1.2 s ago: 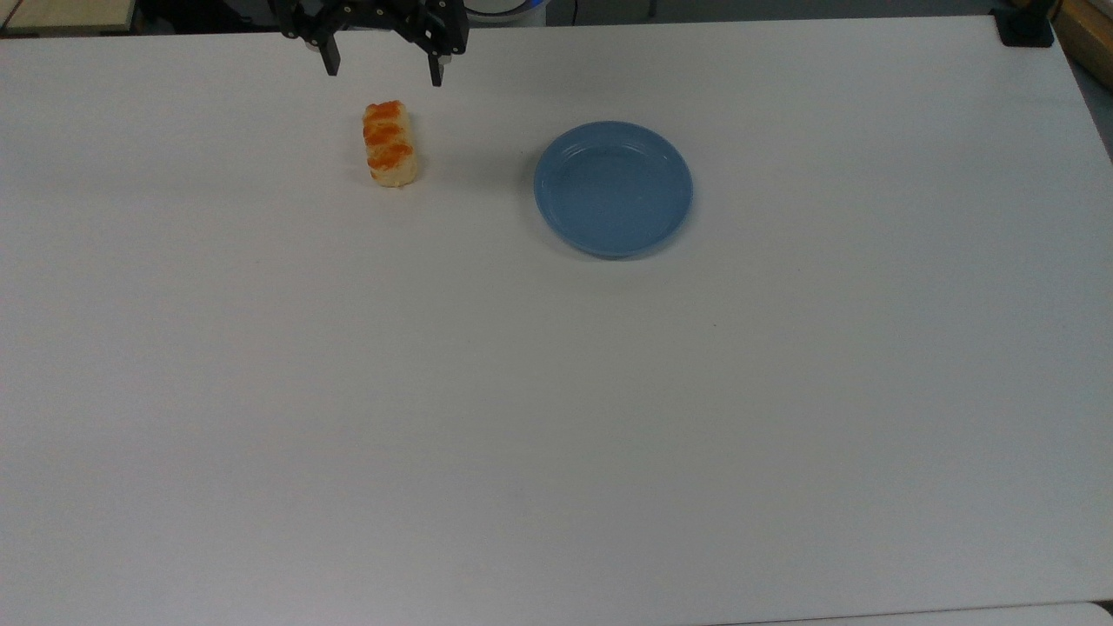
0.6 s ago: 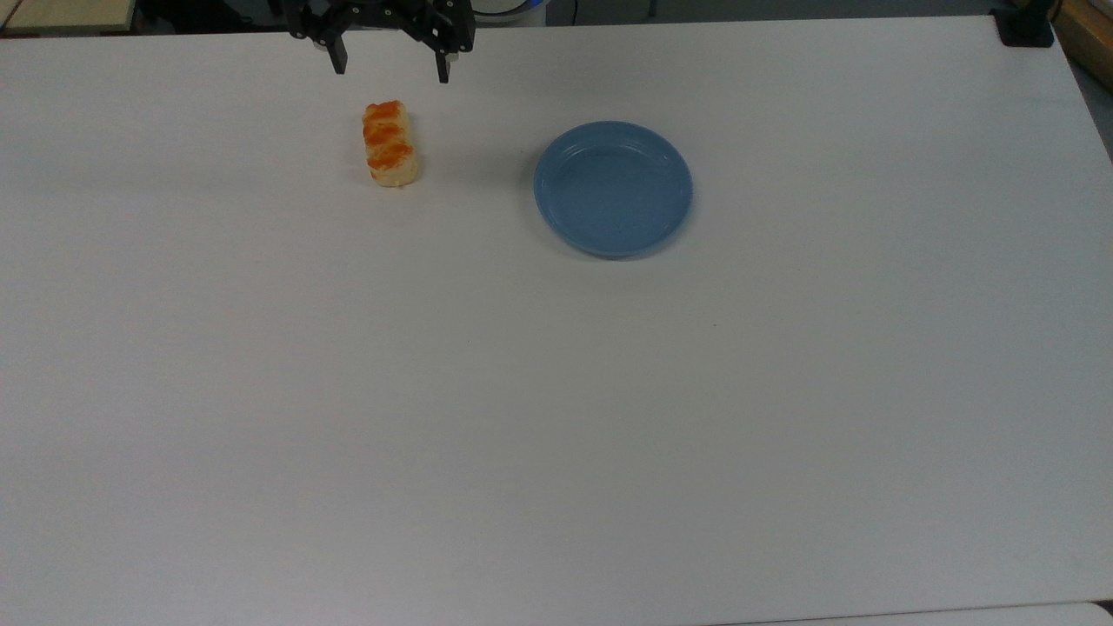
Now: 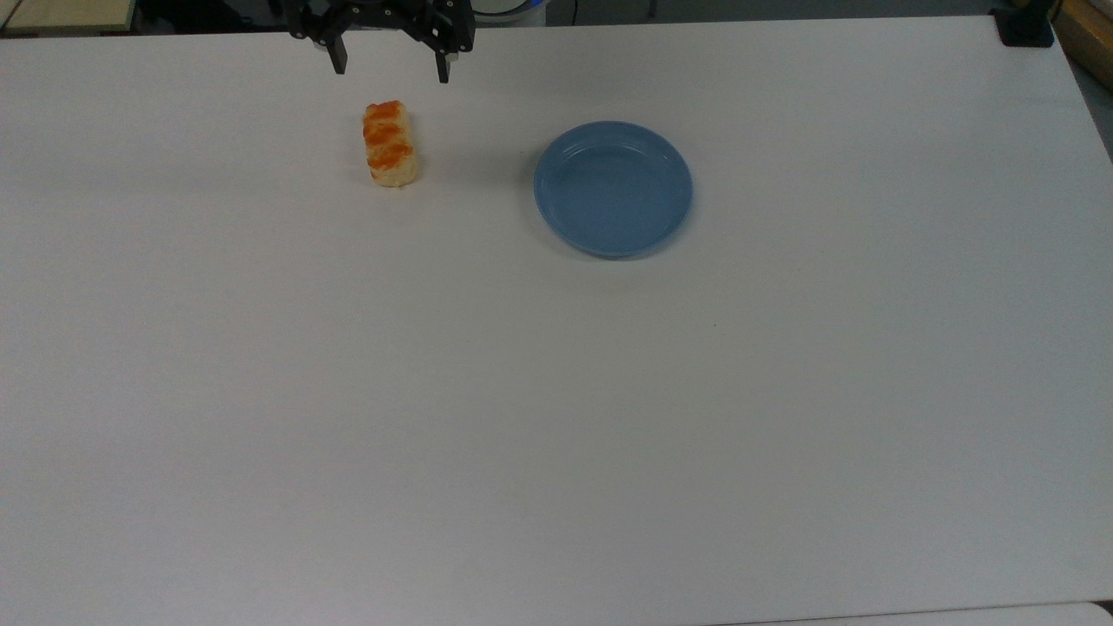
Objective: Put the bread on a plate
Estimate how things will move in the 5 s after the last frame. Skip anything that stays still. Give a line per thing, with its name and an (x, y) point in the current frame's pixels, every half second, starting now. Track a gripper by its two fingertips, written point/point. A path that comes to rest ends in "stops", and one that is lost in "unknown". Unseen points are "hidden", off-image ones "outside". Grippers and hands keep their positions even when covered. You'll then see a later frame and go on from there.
toasted bread roll: (390, 144) (390, 144) (390, 144) (390, 144) (390, 144) (389, 144) (385, 143) (387, 145) (384, 153) (422, 156) (498, 155)
gripper: (346, 66)/(440, 74) (337, 68)/(431, 71) (345, 76)/(434, 79) (355, 91)/(435, 93) (366, 130)/(439, 131) (374, 140)/(443, 138) (353, 139)/(420, 131) (348, 137)/(414, 130) (368, 142)/(404, 143) (386, 143)/(428, 147) (486, 139)/(529, 140)

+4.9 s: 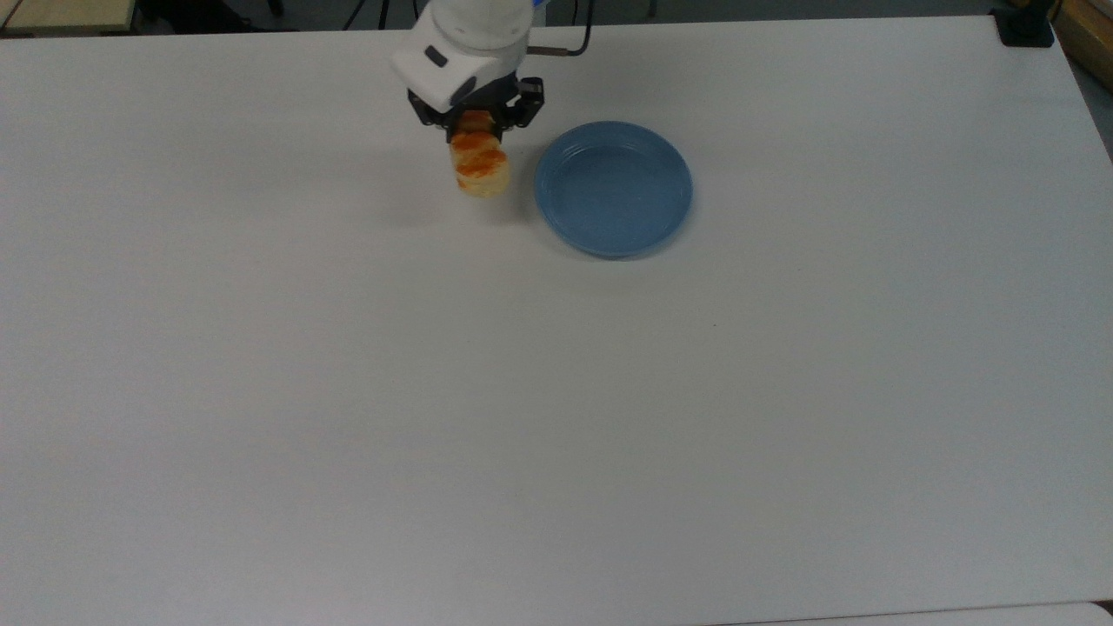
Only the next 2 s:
toasted bread roll: (478, 153) (570, 163) (596, 170) stops
gripper: (455, 138)/(498, 139) (551, 146)/(596, 148) (559, 158)/(627, 170) (535, 140)/(607, 155) (423, 99)/(509, 110)

